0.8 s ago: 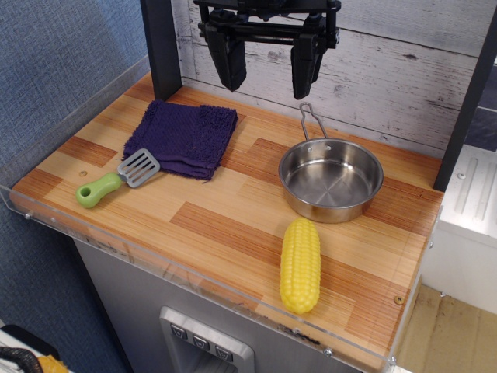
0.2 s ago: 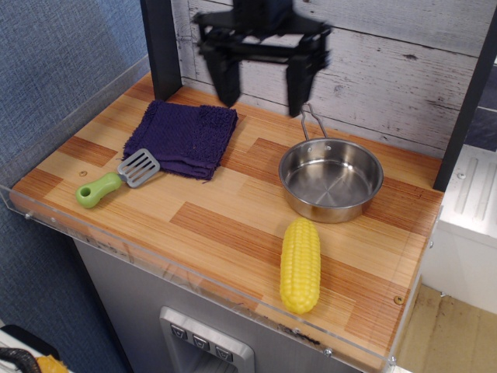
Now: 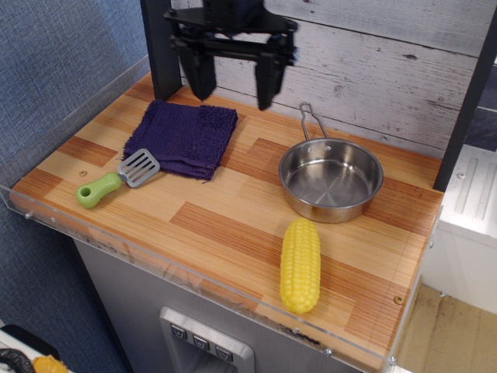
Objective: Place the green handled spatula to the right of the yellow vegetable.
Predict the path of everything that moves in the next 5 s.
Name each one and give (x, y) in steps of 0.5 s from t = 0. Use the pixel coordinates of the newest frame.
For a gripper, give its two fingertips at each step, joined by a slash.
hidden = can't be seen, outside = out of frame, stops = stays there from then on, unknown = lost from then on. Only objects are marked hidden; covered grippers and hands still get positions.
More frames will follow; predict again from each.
green handled spatula: (118, 179) (118, 179) (118, 179) (118, 179) (118, 179) (119, 180) (121, 186) (128, 185) (125, 148) (144, 146) (176, 167)
black robot gripper: (202, 99)/(263, 110) (148, 80)/(202, 90) (133, 99)/(186, 108) (114, 122)/(160, 129) (99, 145)/(138, 153) (92, 168)/(129, 181) (102, 190)/(139, 204) (111, 187)/(132, 196) (107, 147)/(130, 155) (123, 146)/(150, 154) (155, 171)/(185, 178)

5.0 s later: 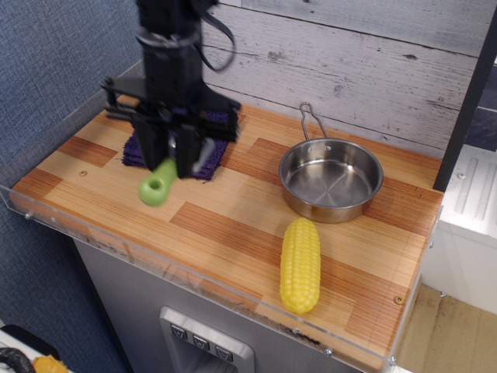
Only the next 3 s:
green handled spatula: (176, 167) (257, 217) (326, 248) (361, 218) (371, 193) (366, 228) (364, 256)
yellow toy corn cob: (301, 266) (301, 266) (298, 260) (295, 254) stops
black robot gripper: (155, 171)/(185, 178) (238, 223)/(268, 231) (309, 256)/(340, 265) (344, 227)/(376, 234) (354, 205)/(386, 209) (348, 239)/(380, 245) (346, 267)/(377, 274)

